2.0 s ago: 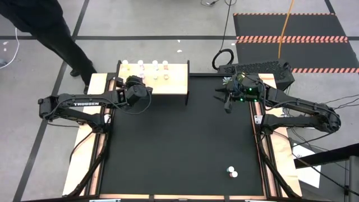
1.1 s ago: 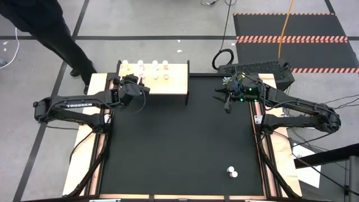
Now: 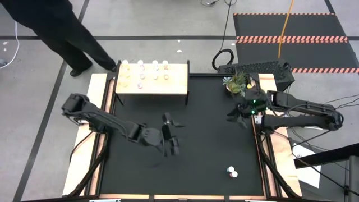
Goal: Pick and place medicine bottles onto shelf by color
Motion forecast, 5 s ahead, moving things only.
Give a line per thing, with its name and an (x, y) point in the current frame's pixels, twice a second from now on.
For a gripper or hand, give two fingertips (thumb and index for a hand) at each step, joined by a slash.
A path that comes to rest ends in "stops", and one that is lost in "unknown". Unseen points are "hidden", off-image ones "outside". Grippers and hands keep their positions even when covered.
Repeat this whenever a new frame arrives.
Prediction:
left gripper: (185, 126)/(178, 139) (202, 139)/(201, 151) (209, 141)/(208, 151) (208, 151)/(206, 161) (214, 156)/(209, 166) (219, 158)/(214, 168) (224, 160)/(218, 169) (228, 161)/(222, 170) (232, 160)/(225, 168) (230, 160)/(223, 171) (229, 164)/(220, 174)
right gripper: (227, 120)/(227, 114) (231, 130)/(232, 124) (232, 141)/(232, 135) (237, 156)/(236, 145) (242, 165)/(238, 153) (245, 170)/(239, 158) stops

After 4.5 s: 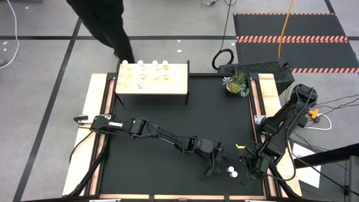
hand on the left: outside (39, 1)/(34, 3) (28, 1)/(30, 3) (26, 0)/(28, 2) (13, 1)/(16, 5) outside outside outside outside outside outside
hand on the right: outside outside outside outside (24, 2)/(18, 2) (20, 2)/(15, 2) (14, 2)/(9, 3) (11, 2)/(6, 4) (19, 1)/(15, 2) (71, 4)/(69, 8) (105, 5)/(103, 11)

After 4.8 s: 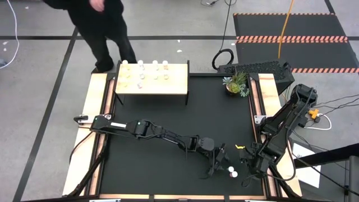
blue-labelled medicine bottle: (230, 169) (230, 169) (231, 162) (230, 153) (221, 149) (202, 140) (178, 111) (153, 78) (153, 79) (154, 82) (153, 85)
left gripper: (232, 164)/(226, 171) (231, 165)/(227, 171) (233, 158)/(229, 164) (232, 149)/(228, 155) (223, 145)/(220, 151) (203, 136)/(200, 142) (177, 108)/(177, 113) (149, 76)/(155, 79) (149, 77)/(155, 80) stops
right gripper: (245, 171)/(240, 160) (245, 171)/(240, 160) (246, 171)/(240, 160) (248, 170)/(242, 158) (247, 169)/(243, 156) (246, 166)/(242, 153) (239, 153)/(236, 141) (229, 136)/(228, 126) (230, 134)/(228, 124) stops
hand on the left: outside outside (70, 1)/(74, 3) (57, 1)/(60, 3) (58, 1)/(60, 3) (60, 1)/(63, 3) (60, 1)/(63, 4) (60, 1)/(62, 4) (59, 1)/(62, 4) (62, 1)/(65, 6) (59, 3)/(61, 8)
hand on the right: (103, 5)/(102, 11) (106, 5)/(105, 11) (82, 10)/(80, 16) (65, 19)/(63, 27) (65, 24)/(63, 33) (68, 26)/(66, 34) (68, 25)/(66, 33) (68, 25)/(66, 33) (68, 26)/(66, 34) (68, 28)/(67, 36) (70, 29)/(68, 37)

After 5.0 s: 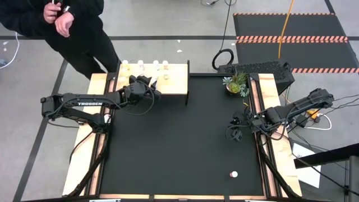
left gripper: (151, 79)/(157, 81) (149, 74)/(156, 79) (159, 85)/(162, 97) (188, 107)/(187, 124) (219, 138)/(215, 153) (231, 154)/(227, 166) (236, 167)/(227, 177) (237, 165)/(228, 176) (235, 163)/(228, 173) (231, 156)/(225, 165) (216, 143)/(212, 152)
right gripper: (232, 133)/(230, 123) (232, 133)/(230, 123) (229, 132)/(228, 122) (229, 131)/(228, 122) (233, 129)/(233, 119) (239, 128)/(239, 118) (240, 128)/(240, 118) (240, 128)/(240, 118) (241, 134)/(240, 124) (241, 147)/(239, 136) (239, 166)/(234, 157)
hand on the left: (59, 3)/(61, 8) (58, 2)/(57, 8) (57, 1)/(63, 11) (74, 8)/(78, 12) (76, 1)/(80, 2) outside outside outside outside (4, 1)/(5, 5) (7, 1)/(8, 5)
hand on the right: (70, 29)/(68, 37) (70, 29)/(68, 36) (80, 26)/(77, 33) (86, 8)/(82, 13) outside outside outside (36, 1)/(34, 4) (23, 4)/(25, 8) (20, 6)/(22, 12) (26, 5)/(28, 11)

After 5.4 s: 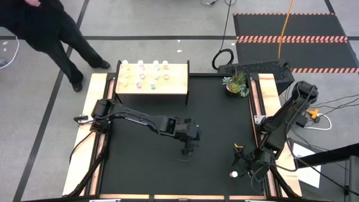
red-labelled medicine bottle: (233, 175) (233, 175) (229, 170) (212, 145) (186, 108) (171, 88) (169, 85) stops
left gripper: (201, 135)/(199, 147) (186, 135)/(184, 147) (176, 133)/(173, 145) (162, 135)/(157, 146) (153, 127)/(150, 139) (146, 119)/(145, 130) (145, 109)/(146, 119) (144, 106)/(147, 115) stops
right gripper: (238, 176)/(231, 166) (235, 176)/(230, 171) (232, 171)/(227, 166) (215, 146)/(210, 141) (187, 109)/(186, 103) (170, 89)/(171, 83) (167, 86)/(168, 81) (166, 85)/(167, 80) (165, 85)/(166, 80) (164, 85)/(165, 79) (165, 83)/(166, 77)
hand on the left: outside outside outside outside outside outside (15, 1)/(19, 3) (18, 35)/(20, 39) (49, 40)/(46, 45) outside outside
hand on the right: (39, 2)/(39, 6) outside outside (11, 11)/(11, 22) (4, 13)/(4, 24) (9, 12)/(9, 23) (26, 15)/(29, 23) outside outside outside outside

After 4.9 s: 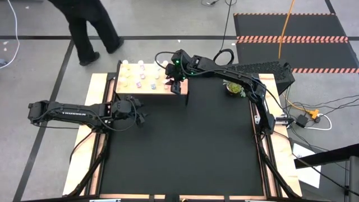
left gripper: (145, 105)/(148, 115) (148, 108)/(151, 116) (153, 114)/(153, 117) (149, 113)/(149, 115) (145, 112)/(145, 113) (141, 115)/(141, 116) (143, 115)/(143, 116) (145, 117)/(145, 118) (144, 121)/(144, 122) stops
right gripper: (165, 84)/(166, 77) (167, 81)/(167, 75) (181, 85)/(181, 79) (201, 95)/(201, 91) (220, 104)/(220, 103) (225, 111)/(225, 110) (225, 114)/(225, 113) (226, 115)/(226, 114) (225, 116)/(225, 115) stops

